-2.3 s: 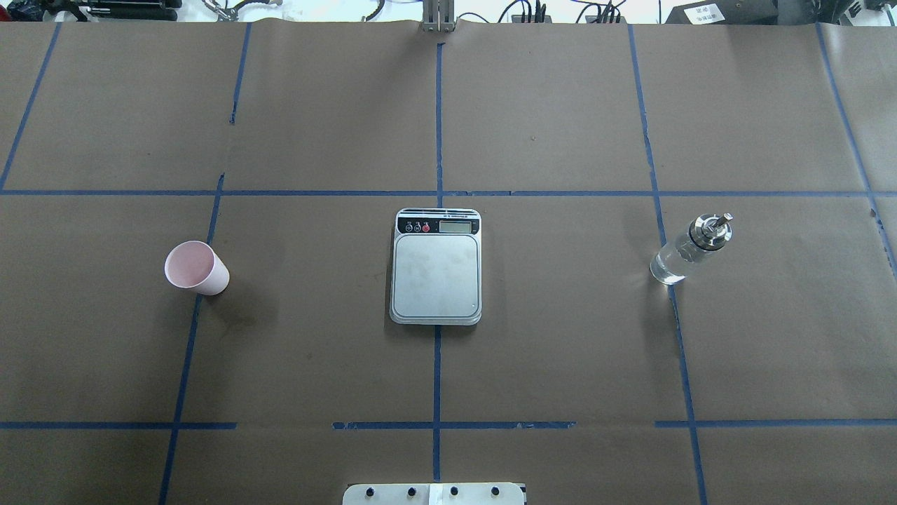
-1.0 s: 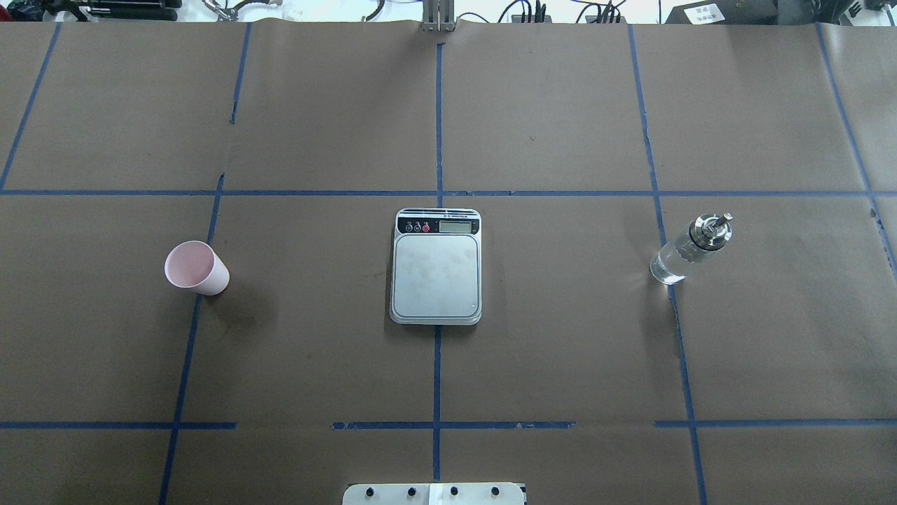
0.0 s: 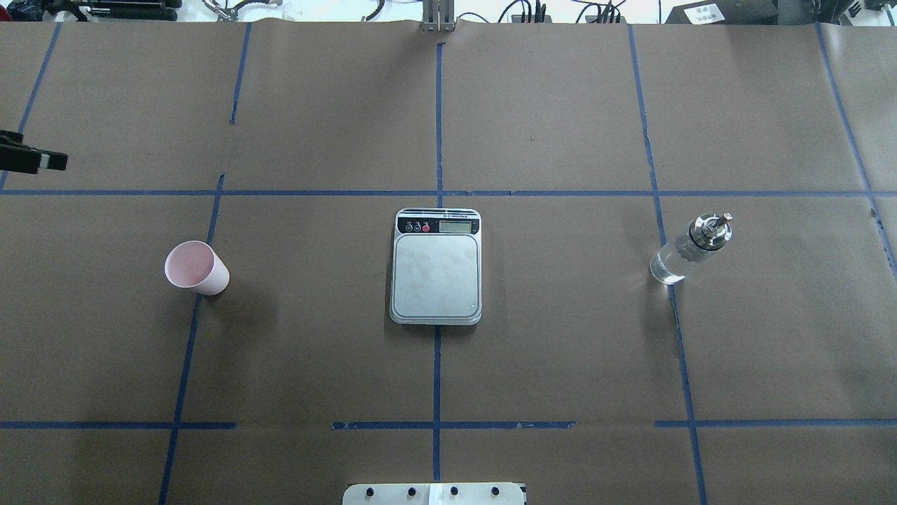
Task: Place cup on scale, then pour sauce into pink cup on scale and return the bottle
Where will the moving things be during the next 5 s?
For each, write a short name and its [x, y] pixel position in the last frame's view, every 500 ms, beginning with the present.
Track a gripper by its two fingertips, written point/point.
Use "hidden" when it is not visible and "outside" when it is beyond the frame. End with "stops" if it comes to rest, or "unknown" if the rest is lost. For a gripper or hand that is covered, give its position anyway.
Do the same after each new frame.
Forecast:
pink cup: [198, 268] [198, 268] [198, 268] [198, 272] [255, 259] [355, 236] [435, 239] [444, 244] stops
robot's left gripper: [21, 141]/[62, 161] [91, 215]/[144, 222] [140, 260]/[179, 262] [165, 272]/[182, 273] [214, 261]/[216, 261] [332, 230]/[334, 231] [418, 233]/[420, 234] [422, 239]/[424, 239] [395, 239]/[426, 242] [318, 201]/[376, 218] [129, 141]/[184, 174]

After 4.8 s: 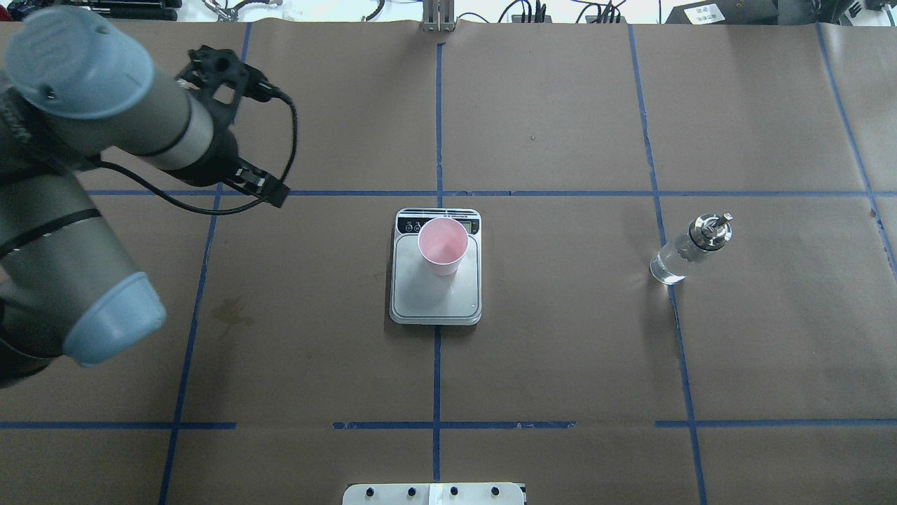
clear glass bottle with metal spout: [690, 250] [690, 250] [690, 250] [690, 250] [690, 250] [690, 250] [690, 250] [690, 250] [690, 250] [688, 239] [685, 226]
robot's left gripper: [208, 164]/[264, 193] outside/[6, 132] outside outside outside outside outside outside outside outside outside
robot's right gripper: outside [850, 177]/outside [754, 212]/[812, 212] [750, 254]/[805, 249] [719, 265]/[772, 256] [684, 267]/[735, 257] [666, 263]/[717, 253] [656, 261]/[705, 251] [661, 255]/[702, 247] [666, 240]/[701, 234] [655, 229]/[691, 221]

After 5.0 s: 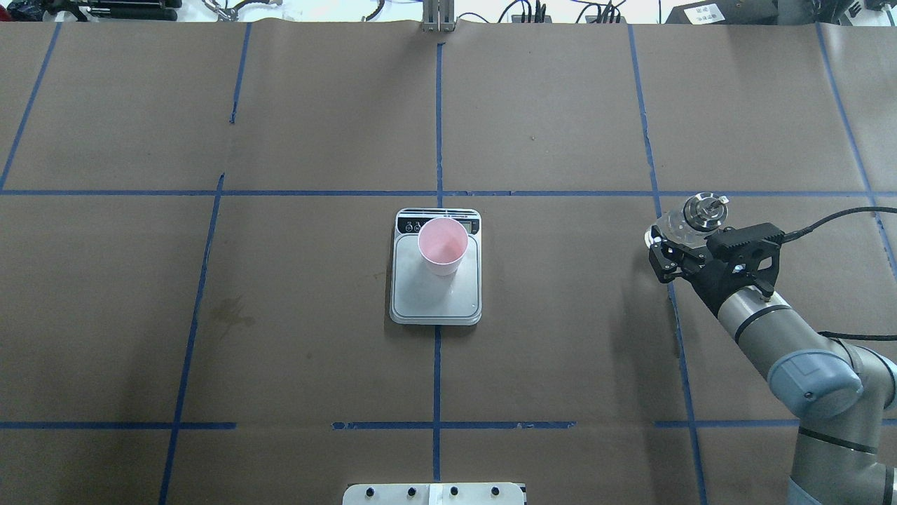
clear glass bottle with metal spout: [685, 226] [651, 218] [598, 198] [569, 187] [555, 187] [543, 188] [541, 189] [532, 192] [534, 192] [537, 188] [537, 185]
robot's right gripper: [655, 229]/[692, 221] [616, 223]/[653, 211] [589, 207]/[628, 192] [557, 201]/[592, 183] [548, 199]/[581, 181] [543, 196]/[577, 177] [544, 197]/[575, 178] [535, 196]/[558, 177] [540, 195]/[557, 175] [545, 190]/[557, 169] [545, 183]/[555, 163]

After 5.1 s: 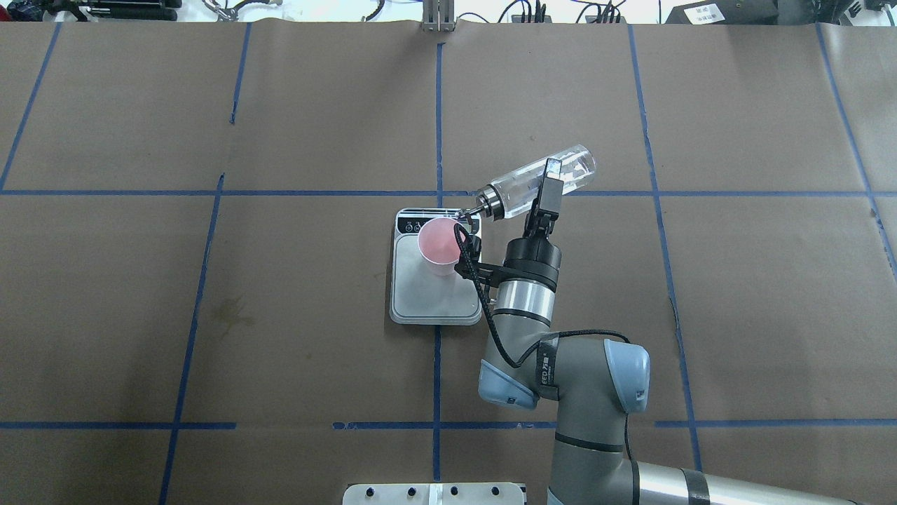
clear glass bottle with metal spout: [537, 184] [539, 183] [540, 181] [540, 181] [540, 180] [540, 180] [540, 180] [536, 178] [543, 181] [552, 184] [562, 187]
robot's right gripper: [546, 182]/[554, 161] [550, 180]/[555, 160] [550, 179]/[555, 159] [550, 179]/[554, 159] [550, 178]/[554, 158] [550, 178]/[554, 158] [550, 178]/[554, 158] [546, 176]/[555, 153] [537, 178]/[560, 152] [524, 183]/[565, 163] [535, 191]/[580, 187]

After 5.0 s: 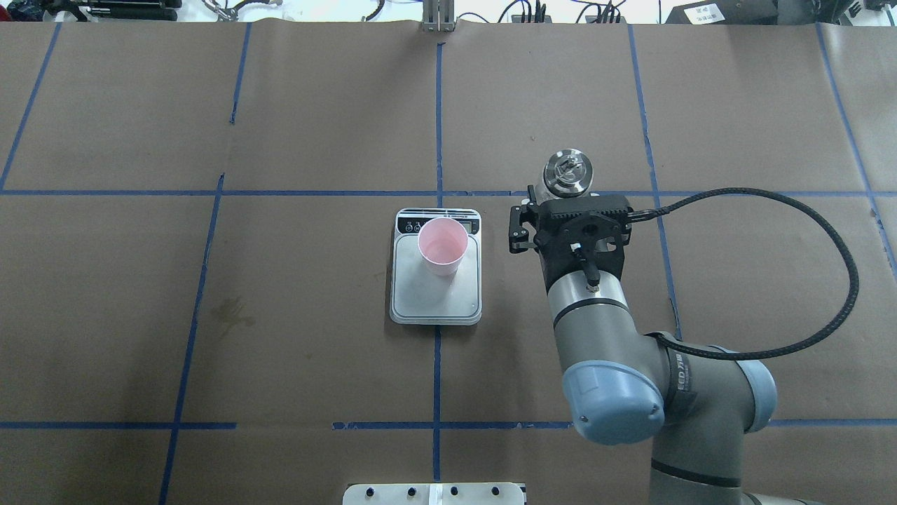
clear glass bottle with metal spout: [561, 187] [592, 200] [622, 213] [652, 232] [660, 238] [669, 244] [673, 248] [673, 249] [673, 250] [676, 257] [678, 261]
robot's right gripper: [534, 190]/[579, 186] [559, 208]/[601, 206] [596, 226]/[636, 224] [623, 244]/[662, 246] [642, 250]/[681, 254] [644, 252]/[682, 256] [645, 253]/[683, 257] [646, 254]/[684, 258] [646, 254]/[684, 258] [640, 255]/[692, 260] [638, 254]/[694, 260]

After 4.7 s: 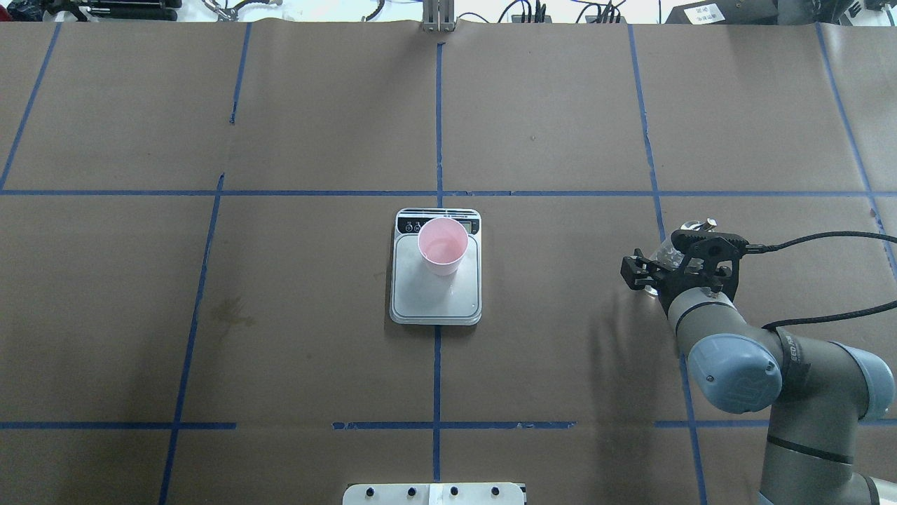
robot's right gripper: [638, 255]/[693, 260] [639, 254]/[694, 260] [642, 257]/[697, 263] [649, 280]/[703, 285] [703, 292]/[761, 294] [738, 278]/[799, 274] [823, 226]/[888, 214] outside outside outside outside

